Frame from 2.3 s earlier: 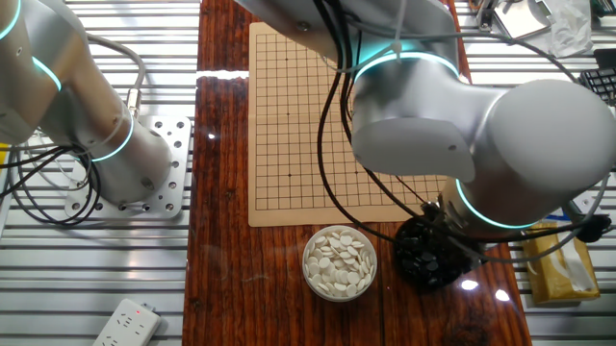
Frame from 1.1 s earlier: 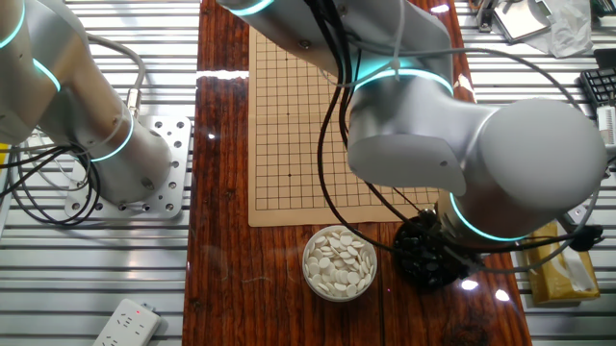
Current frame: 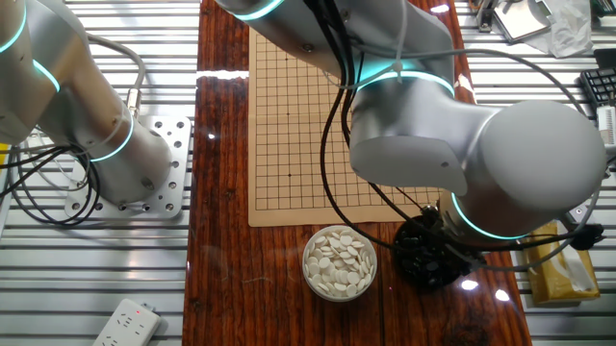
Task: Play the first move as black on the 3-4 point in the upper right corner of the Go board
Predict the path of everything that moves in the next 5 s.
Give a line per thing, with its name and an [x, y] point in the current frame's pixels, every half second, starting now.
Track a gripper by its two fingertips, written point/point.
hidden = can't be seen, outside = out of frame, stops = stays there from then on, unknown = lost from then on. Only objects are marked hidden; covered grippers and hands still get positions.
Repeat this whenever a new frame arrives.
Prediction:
gripper: [437, 245]/[443, 255] [437, 242]/[443, 251] [437, 237]/[443, 246] [437, 233]/[443, 242] [437, 232]/[442, 242] [435, 232]/[441, 242] stops

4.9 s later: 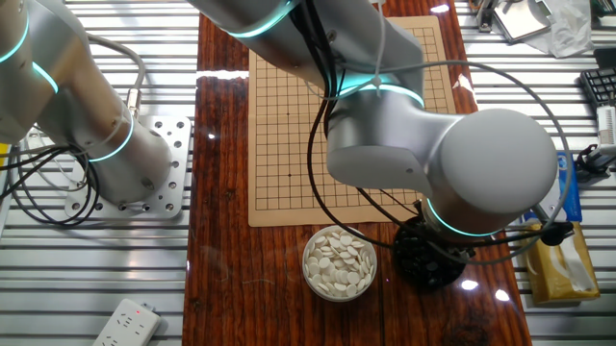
gripper: [433, 236]/[439, 245] [433, 236]/[439, 245] [433, 236]/[439, 245] [433, 236]/[439, 245] [435, 239]/[436, 242] [434, 238]/[437, 243] [433, 236]/[439, 245] [434, 237]/[440, 247] [430, 243]/[436, 253] [421, 244]/[427, 253] [424, 250]/[424, 250]

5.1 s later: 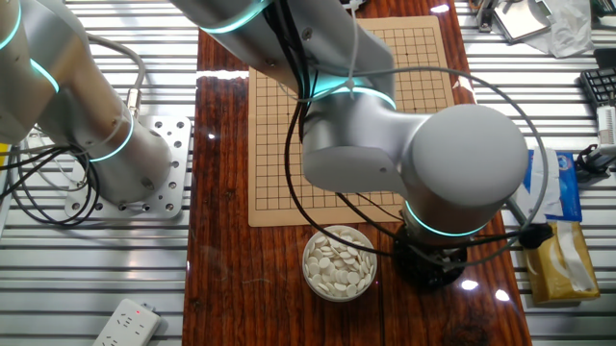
gripper: [424, 251]/[424, 251] [423, 249]/[425, 253] [421, 246]/[426, 255] [421, 246]/[426, 255] [425, 248]/[430, 257] [436, 250]/[442, 260] [442, 252]/[448, 261] stops

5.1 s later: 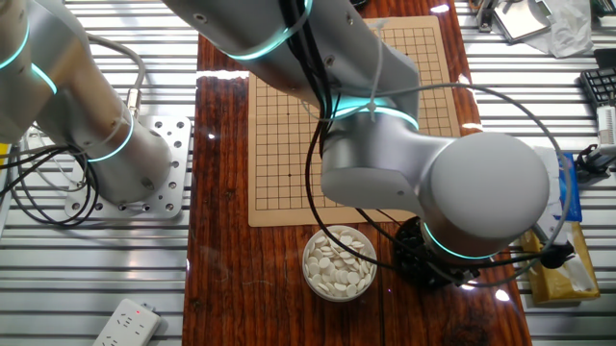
black Go stone: hidden hidden hidden hidden [427, 266] [430, 265] [436, 259] [444, 247] [453, 228] [458, 212] [457, 206]
gripper: [441, 257]/[443, 259] [443, 257]/[444, 259] [441, 257]/[442, 259] [436, 257]/[437, 259] [433, 256]/[434, 258] [433, 255]/[434, 257] [436, 252]/[437, 254] [440, 240]/[441, 242] [444, 219]/[445, 222] [451, 203]/[452, 205] [447, 191]/[448, 193]

